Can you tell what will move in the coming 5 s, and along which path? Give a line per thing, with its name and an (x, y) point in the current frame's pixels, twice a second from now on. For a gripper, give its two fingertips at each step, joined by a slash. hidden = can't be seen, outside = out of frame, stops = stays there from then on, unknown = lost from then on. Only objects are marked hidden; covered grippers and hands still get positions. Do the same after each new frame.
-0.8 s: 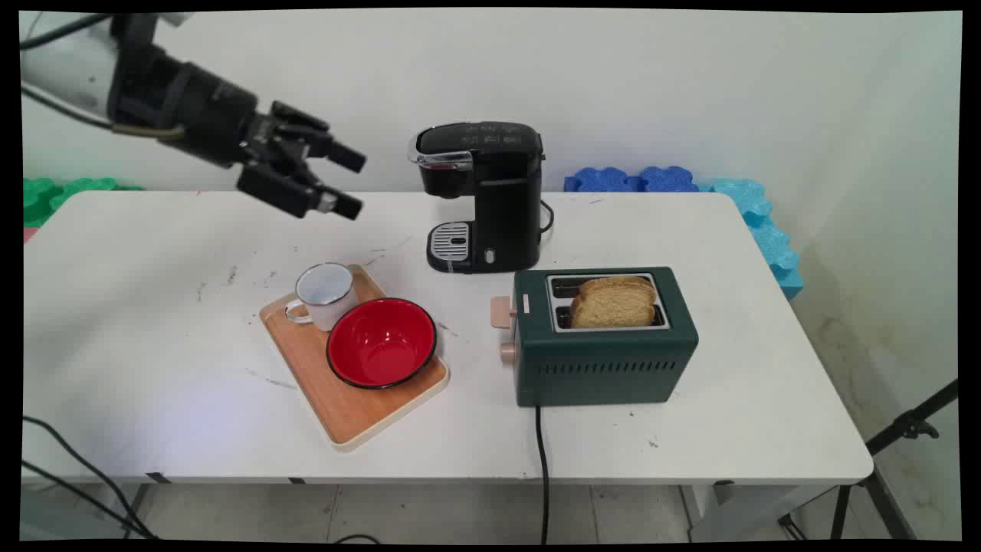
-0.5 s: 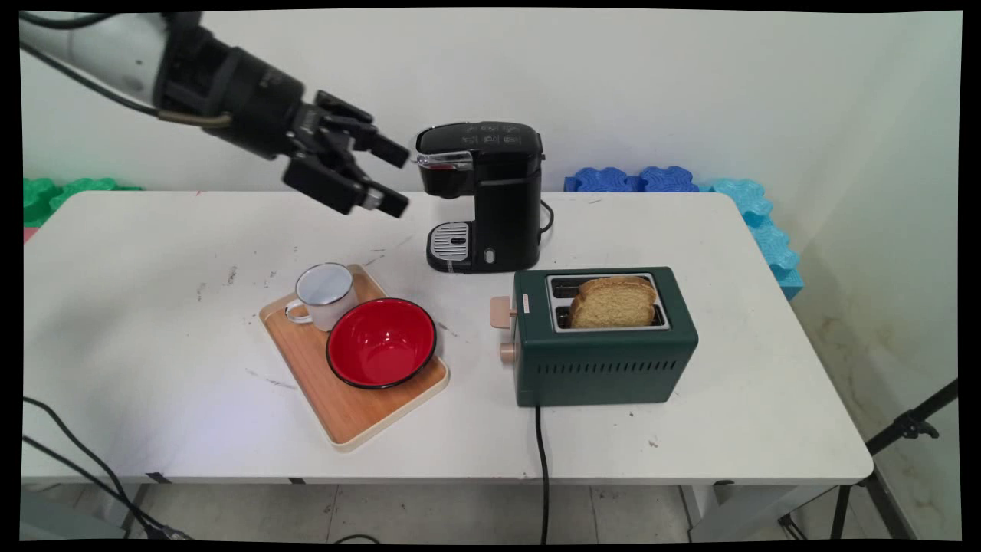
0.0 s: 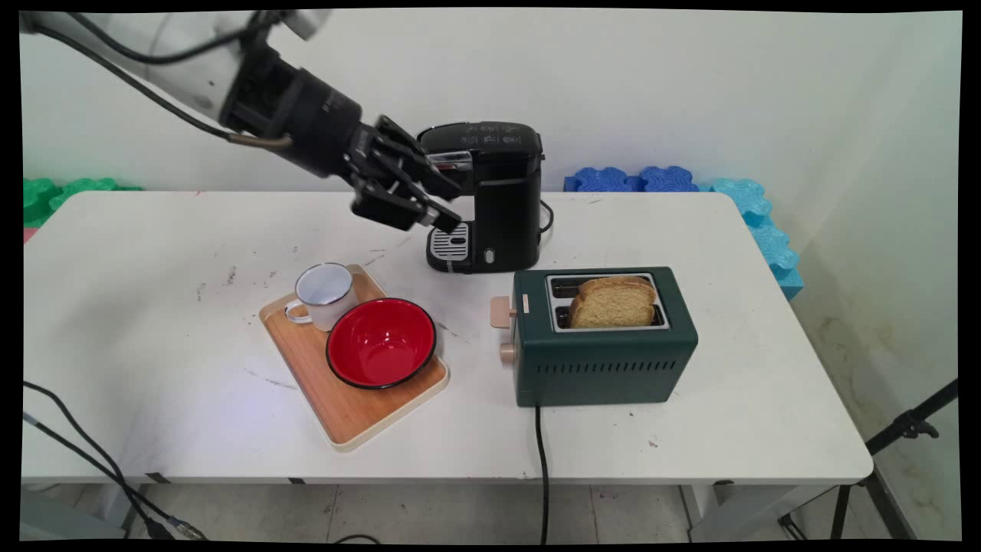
pink toaster lever: (501, 311) (501, 311) (501, 311) (501, 311) (501, 311) (501, 312) (501, 314) (501, 320) (501, 327) stops
black robot gripper: (457, 193)/(457, 225) (471, 236)/(467, 252) (477, 267)/(471, 274) (483, 283)/(477, 290) (494, 292)/(487, 300) (504, 299)/(498, 306) (509, 304)/(503, 310) (510, 310)/(504, 316) (510, 318)/(504, 324) stops

